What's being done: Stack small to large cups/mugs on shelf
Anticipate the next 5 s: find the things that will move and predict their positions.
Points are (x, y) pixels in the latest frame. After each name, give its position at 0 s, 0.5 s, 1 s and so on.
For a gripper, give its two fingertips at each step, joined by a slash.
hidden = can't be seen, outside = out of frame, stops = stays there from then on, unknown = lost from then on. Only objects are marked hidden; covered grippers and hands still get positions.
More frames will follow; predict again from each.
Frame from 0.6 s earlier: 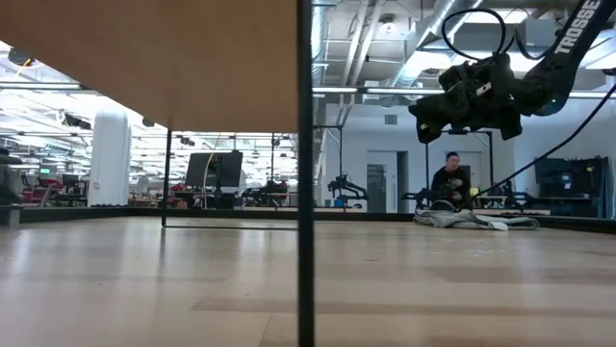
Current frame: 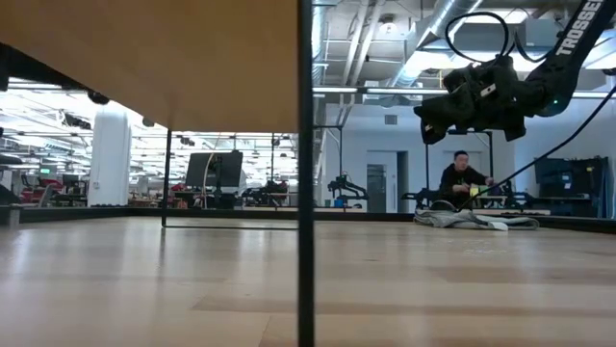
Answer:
robot's left gripper: (163, 87)/(168, 85) (158, 111)/(163, 109) (161, 134)/(166, 133) (160, 135)/(165, 135) (159, 111)/(164, 110) (162, 111)/(167, 110) stops
robot's right gripper: (423, 103)/(415, 109) (424, 106)/(417, 112) (448, 101)/(440, 106) (464, 103)/(458, 108) (473, 69)/(465, 75) (493, 39)/(483, 46) (509, 36)/(498, 44) (493, 89)/(487, 95) (481, 122)/(481, 126) (485, 132)/(490, 137) (505, 141)/(514, 145)

